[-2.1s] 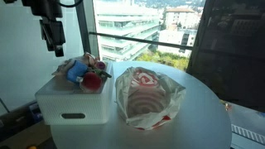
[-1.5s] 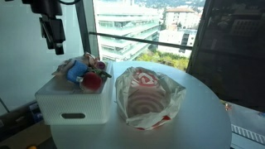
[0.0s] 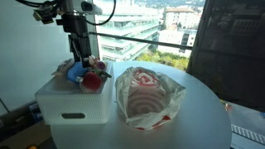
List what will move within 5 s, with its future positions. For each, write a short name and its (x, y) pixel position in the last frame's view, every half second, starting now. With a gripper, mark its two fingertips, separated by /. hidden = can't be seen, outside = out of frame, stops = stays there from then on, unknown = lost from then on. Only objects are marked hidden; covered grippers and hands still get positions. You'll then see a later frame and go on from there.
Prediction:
red plush radish: (94, 80) (94, 80) (95, 81) (99, 73) (103, 66) (110, 62) (127, 72) (141, 80) (148, 86) (150, 94) (151, 100)
gripper: (87, 67)/(79, 62) (94, 79)/(86, 73) (97, 87)/(90, 82) (95, 83)/(93, 82) (99, 72)/(99, 71) (105, 67)/(105, 66) (128, 80)/(127, 79) (143, 87)/(141, 86) (145, 89)/(144, 88) (142, 87)/(136, 82) (130, 78)/(124, 71)

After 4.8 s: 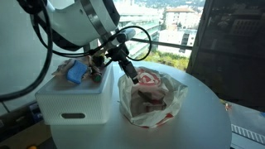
toy strawberry with green top: (96, 77) (96, 77) (96, 77) (96, 77) (96, 77) (101, 77) (109, 77) (118, 76) (125, 80) (131, 88) (136, 96)
gripper: (137, 83)/(130, 76) (114, 65)/(109, 60) (94, 57)/(88, 53) (99, 71)/(94, 65) (100, 78)/(94, 72) (101, 83)/(96, 77) (101, 83)/(98, 80) (114, 78)/(111, 75) (138, 85)/(135, 81) (148, 91)/(145, 86) (145, 85)/(142, 76)

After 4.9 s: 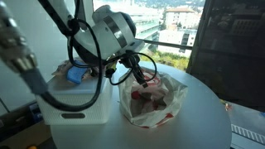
toy strawberry with green top: (136, 96) (134, 100) stops
blue sponge: (77, 72) (77, 72) (77, 72) (77, 72) (77, 72) (79, 73) (96, 71) (112, 69) (127, 70) (139, 77) (144, 85)
gripper: (146, 86)/(143, 78) (125, 75)/(123, 67) (93, 61)/(89, 55) (83, 67)/(75, 61) (81, 72)/(69, 67) (81, 74)/(75, 72) (82, 68)/(81, 67) (99, 61)/(98, 60) (133, 79)/(132, 78) (145, 88)/(144, 87) (139, 81)/(138, 78)

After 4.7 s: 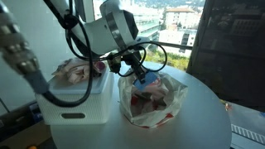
blue sponge: (145, 81) (143, 88) (142, 95) stops
pale pink cloth: (77, 68) (77, 68) (77, 68) (77, 68) (77, 69) (76, 69) (76, 69) (75, 68) (78, 62) (82, 43) (68, 26)
gripper: (143, 83)/(142, 82) (138, 84)/(135, 79) (122, 64)/(116, 57) (96, 59)/(88, 52) (91, 61)/(82, 55) (88, 68)/(79, 64) (82, 71)/(77, 69) (79, 64)/(78, 64) (82, 49)/(82, 49) (80, 21)/(80, 21) outside

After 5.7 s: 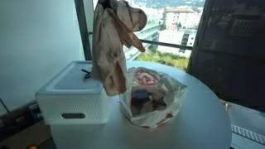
pale pink cloth: (114, 43) (134, 73) (152, 78) (152, 77) (144, 87) (144, 93) (144, 96) (143, 98) stops
gripper: (109, 9)/(109, 8) (140, 52)/(139, 51) (157, 51)/(157, 51) (149, 46)/(149, 45) (141, 64)/(141, 63) (139, 78)/(139, 77) (143, 79)/(143, 78) (139, 92)/(138, 89) (130, 79)/(128, 73) (109, 58)/(105, 51) (100, 63)/(91, 58)

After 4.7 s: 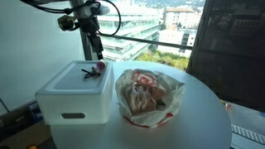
small flashlight with black strap: (94, 72) (94, 72) (94, 72) (95, 72) (94, 72) (93, 71) (92, 70) (102, 71) (123, 78) (132, 83) (137, 87)
small purple cylinder: (101, 65) (101, 65) (101, 65) (101, 65) (101, 65) (108, 63) (103, 66) hidden (102, 66) stops
gripper: (101, 59)/(95, 53) (101, 66)/(90, 62) (108, 71)/(94, 71) (109, 72)/(95, 73) (108, 72)/(95, 74) (102, 73)/(97, 74) (98, 74)/(93, 74) (101, 71)/(97, 71) (124, 82)/(121, 81) (141, 87)/(139, 85) (148, 94)/(146, 92)

